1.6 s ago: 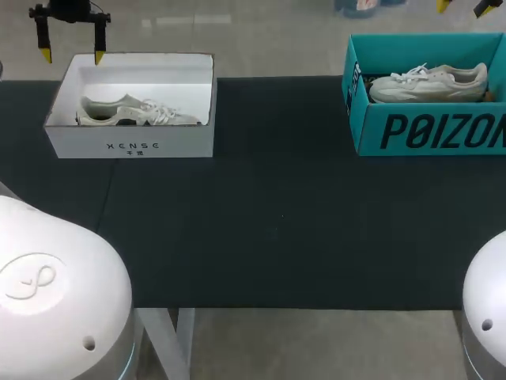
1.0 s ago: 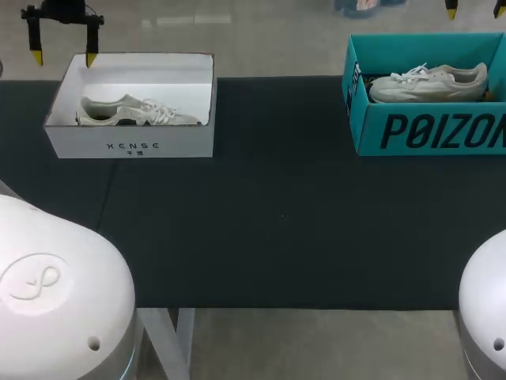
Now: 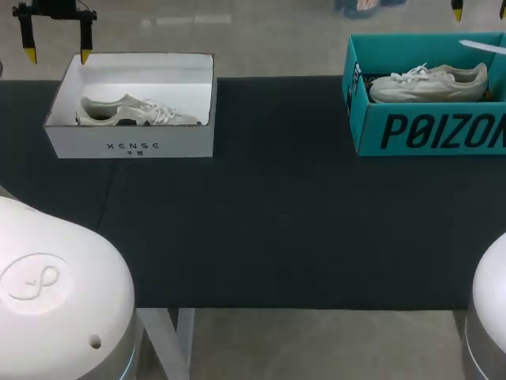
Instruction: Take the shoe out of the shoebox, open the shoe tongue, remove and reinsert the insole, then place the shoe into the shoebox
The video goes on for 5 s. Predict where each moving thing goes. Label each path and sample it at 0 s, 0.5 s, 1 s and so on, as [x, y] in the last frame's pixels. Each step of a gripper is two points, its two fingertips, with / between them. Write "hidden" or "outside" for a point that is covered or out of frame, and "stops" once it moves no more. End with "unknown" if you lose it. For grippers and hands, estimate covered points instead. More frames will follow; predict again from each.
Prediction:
white sneaker: [429, 88] [429, 88] [429, 88] [429, 88] [429, 88] [429, 88] [429, 88] [433, 81] [439, 63] [437, 30] [437, 27]
robot's right gripper: [460, 20]/[499, 17] [470, 41]/outside [467, 51]/[504, 51] [463, 50]/[500, 51] [466, 64]/[501, 67] [464, 84]/[498, 87] [466, 94]/[492, 94] [480, 91]/[488, 91] [493, 67]/[500, 67] [494, 36]/[502, 36] [500, 29]/outside

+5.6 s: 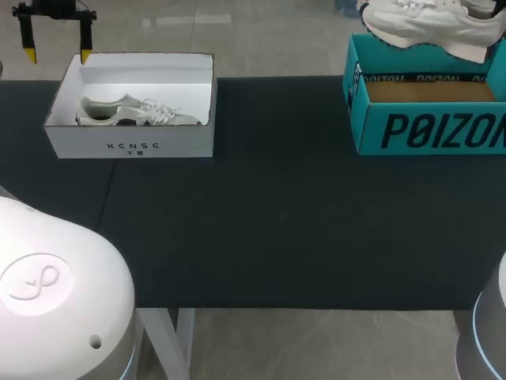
white sneaker: [436, 24] [388, 91] [340, 156] [302, 193] [274, 204] [268, 208] stops
robot's right gripper: [496, 35]/[504, 37] [465, 83]/[473, 83] [407, 152]/[415, 152] [369, 189]/[377, 189] [337, 198]/[345, 198] [326, 210]/[339, 210] [301, 203]/[341, 194] [313, 197]/[344, 175] [316, 193]/[344, 171] [324, 188]/[336, 161] [339, 185]/[338, 158]

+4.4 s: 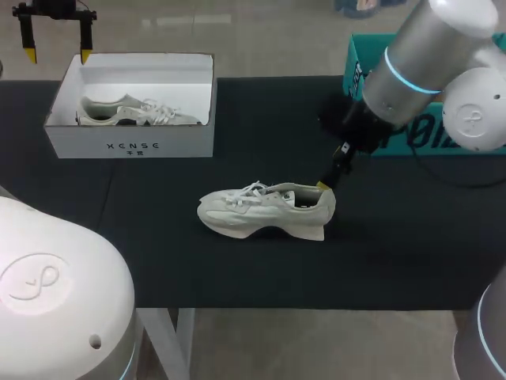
robot's right gripper: [321, 188]/[337, 161] [335, 189]/[334, 163] [340, 192]/[342, 165] [341, 192]/[344, 164] [341, 222]/[346, 190] [329, 225]/[333, 195] [313, 230]/[315, 201] [310, 224]/[312, 197] stops

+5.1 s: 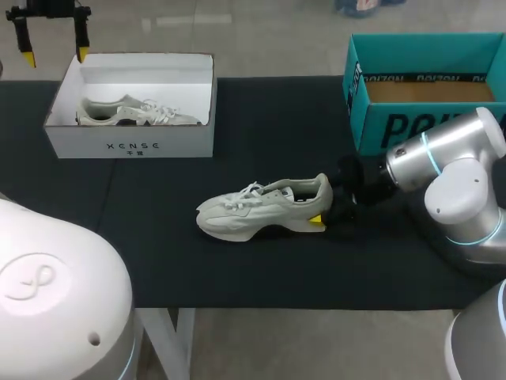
robot's left gripper: [78, 63]/[35, 66] [72, 61]/[39, 78] [73, 54]/[56, 76] [65, 53]/[65, 72] [84, 63]/[101, 70] [100, 85]/[129, 84] [98, 105]/[132, 104] [131, 131]/[173, 128] [168, 158]/[209, 156] [180, 163]/[220, 162] [182, 164]/[223, 161]

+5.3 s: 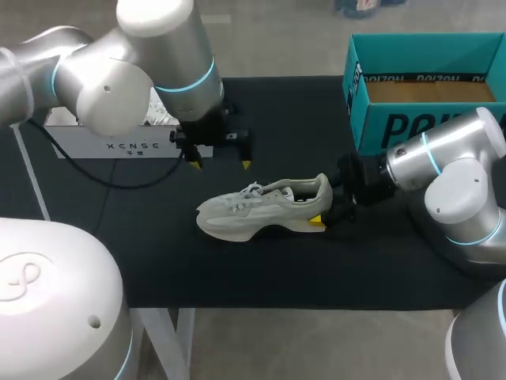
robot's left gripper: [203, 165]/[243, 164] [242, 178]/[281, 180] [259, 186]/[297, 189] [253, 192]/[290, 198] [242, 187]/[281, 191] [255, 188]/[276, 188] [270, 177]/[271, 177] [247, 175]/[248, 175] [214, 193]/[215, 193] [203, 209]/[204, 209] [202, 189]/[229, 189]

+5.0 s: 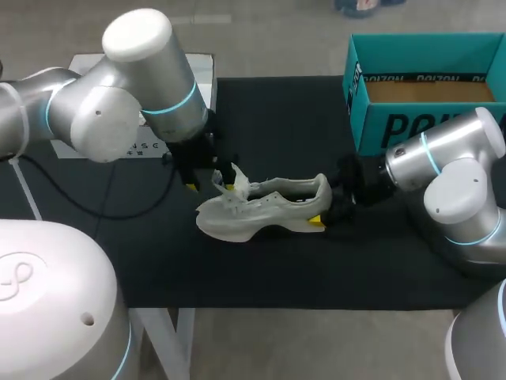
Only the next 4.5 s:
robot's left gripper: [202, 189]/[229, 189] [188, 181]/[216, 191] [229, 148]/[239, 160] [263, 159]/[263, 159] [275, 160]/[275, 160] [277, 165]/[277, 165] [286, 175]/[286, 175] [289, 192]/[289, 192] [284, 205]/[284, 205] [281, 204]/[281, 204]

